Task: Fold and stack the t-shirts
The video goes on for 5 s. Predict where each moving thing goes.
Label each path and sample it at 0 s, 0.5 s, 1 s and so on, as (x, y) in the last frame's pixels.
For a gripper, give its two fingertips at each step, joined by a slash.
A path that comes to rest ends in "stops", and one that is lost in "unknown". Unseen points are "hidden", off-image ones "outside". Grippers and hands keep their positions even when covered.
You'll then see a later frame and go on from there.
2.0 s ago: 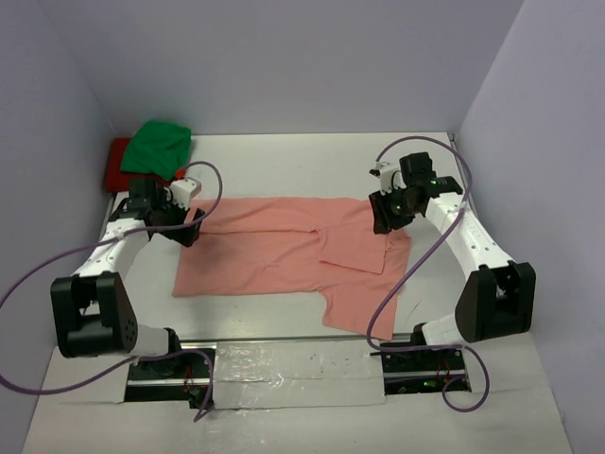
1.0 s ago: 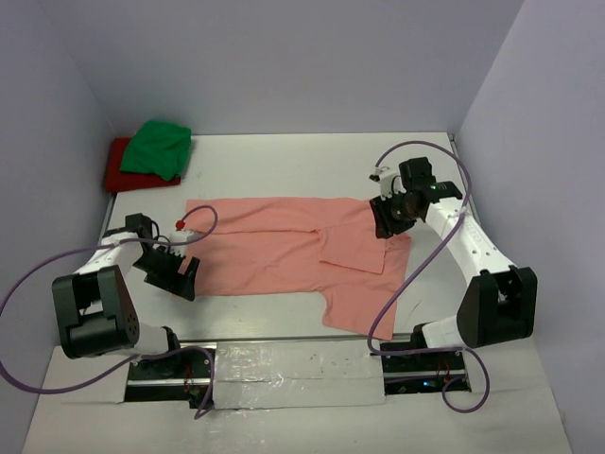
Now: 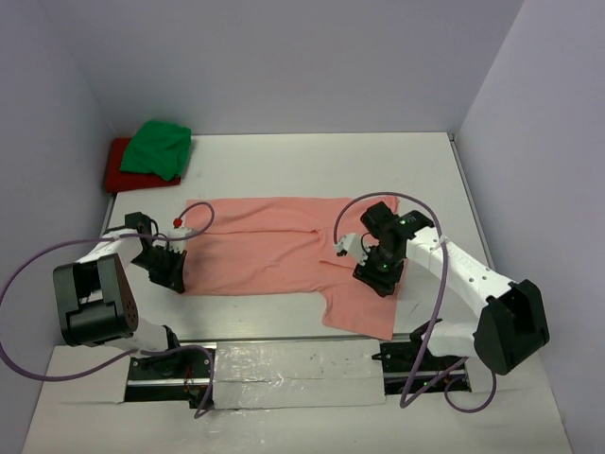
robot's right gripper: (381, 295)/(386, 281) (392, 321)/(393, 301) (369, 328)/(367, 312) (363, 313)/(363, 309) (358, 280)/(358, 280) (362, 244)/(362, 244) (357, 249)/(357, 249) (364, 234)/(364, 234) (364, 216)/(364, 216) (348, 251)/(355, 241) (402, 307)/(406, 296)

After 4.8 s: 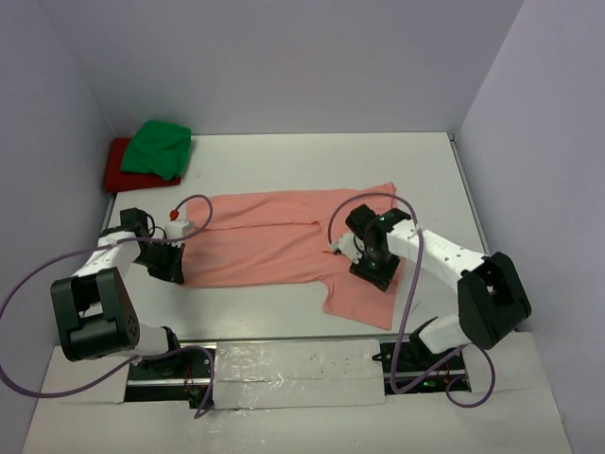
robot's left gripper: (183, 281)/(183, 281) (183, 280)/(183, 280) (183, 279)/(183, 279) (183, 279)/(183, 279) (182, 276)/(182, 276) (182, 276)/(182, 276) (182, 277)/(182, 277) (182, 277)/(182, 277) (182, 277)/(182, 277) (182, 275)/(182, 275) (180, 269)/(180, 269)
robot's right gripper: (383, 290)/(388, 280) (396, 313)/(398, 300) (384, 323)/(384, 309) (373, 322)/(371, 308) (369, 319)/(368, 315) (371, 321)/(370, 315) (374, 330)/(372, 318) (370, 330)/(368, 319) (369, 323)/(368, 319) (369, 326)/(368, 319) (368, 321)/(368, 321)

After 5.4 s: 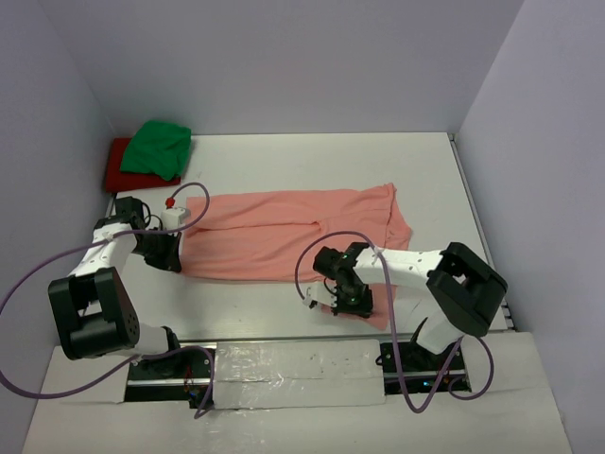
salmon pink t-shirt: (304, 245) (305, 245) (305, 245) (305, 245) (305, 245) (306, 245) (306, 246) (305, 243) (299, 236) (298, 233) (297, 228)
robot's left gripper: (180, 269)/(180, 269) (180, 264)/(180, 264) (179, 259)/(179, 259) (179, 259)/(179, 259) (180, 261)/(180, 261) (180, 262)/(180, 262) (180, 262)/(180, 262) (179, 256)/(179, 256) (180, 243)/(180, 243) (193, 231)/(193, 231) (193, 229)/(193, 229)
robot's right gripper: (365, 316)/(365, 316) (357, 278)/(357, 278) (363, 293)/(365, 281) (366, 323)/(364, 309) (364, 324)/(361, 308) (363, 317)/(363, 316) (364, 317)/(364, 317) (363, 293)/(363, 293) (366, 256)/(366, 256) (366, 240)/(366, 240) (367, 217)/(367, 217)

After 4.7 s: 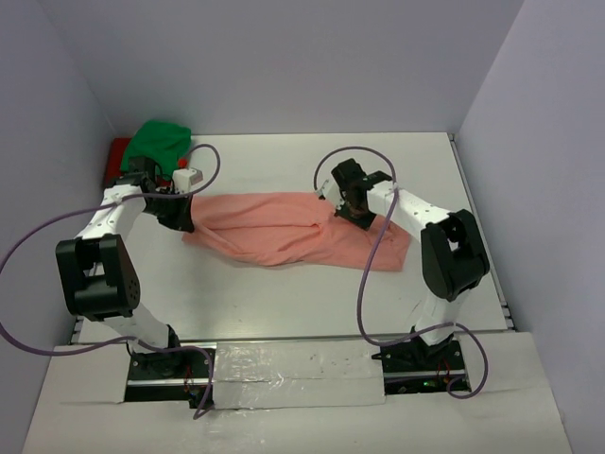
salmon pink t-shirt: (298, 230) (296, 226) (294, 221) (294, 214) stops
robot's left gripper: (193, 229)/(193, 229) (193, 230)/(193, 230) (190, 233)/(190, 233) (188, 233)/(188, 233) (174, 224)/(193, 229) (154, 185)/(176, 189) (179, 238)/(194, 242) (175, 234)/(189, 238) (189, 220)/(202, 223) (171, 193)/(184, 194) (177, 197)/(193, 199)
robot's right gripper: (368, 225)/(368, 225) (364, 214)/(364, 214) (362, 196)/(362, 196) (368, 185)/(368, 185) (360, 178)/(366, 170) (366, 185)/(376, 176) (369, 183)/(381, 174) (368, 189)/(379, 180) (368, 189)/(379, 181) (368, 191)/(379, 183) (368, 195)/(379, 187)

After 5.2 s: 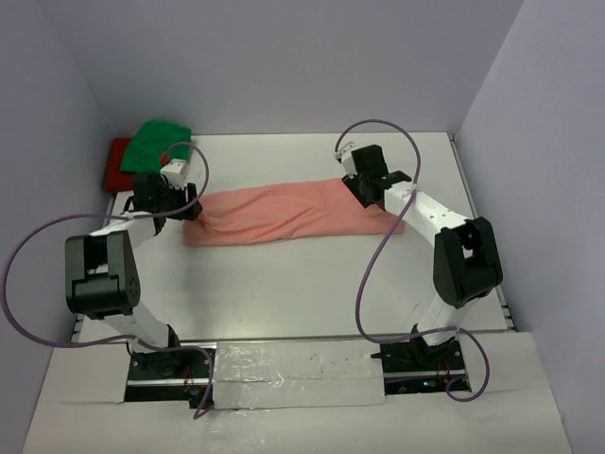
robot's left gripper: (185, 204)/(202, 207) (188, 209)/(200, 212) (140, 174)/(160, 194) (176, 219)/(183, 242) (188, 192)/(194, 215) (193, 196)/(198, 218) (191, 200)/(194, 222) (193, 206)/(195, 218) (195, 212)/(195, 212) (189, 203)/(189, 203) (185, 222)/(185, 222)

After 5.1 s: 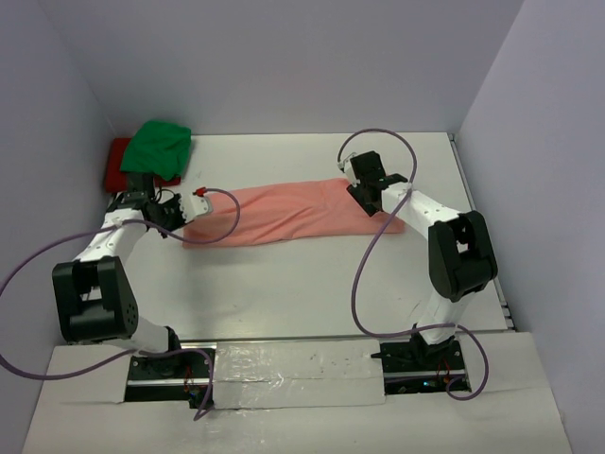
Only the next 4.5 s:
salmon pink t-shirt: (293, 212) (291, 213) (291, 212) (291, 212) (291, 212) (291, 209) (301, 220) (309, 242) (307, 251) (305, 252)
robot's left gripper: (183, 223)/(183, 223) (180, 216)/(182, 221) (157, 183)/(178, 203) (163, 171)/(163, 171) (201, 214)/(201, 214) (203, 214)/(203, 214) (222, 232)/(222, 232) (253, 301)/(253, 301) (334, 283)/(334, 283) (278, 158)/(290, 173)
robot's right gripper: (375, 207)/(385, 198) (375, 211)/(385, 202) (374, 210)/(384, 201) (376, 206)/(387, 197) (376, 206)/(387, 197) (378, 204)/(389, 195) (378, 195)/(390, 186) (385, 185)/(398, 176) (388, 186)/(401, 178) (369, 219)/(369, 219)

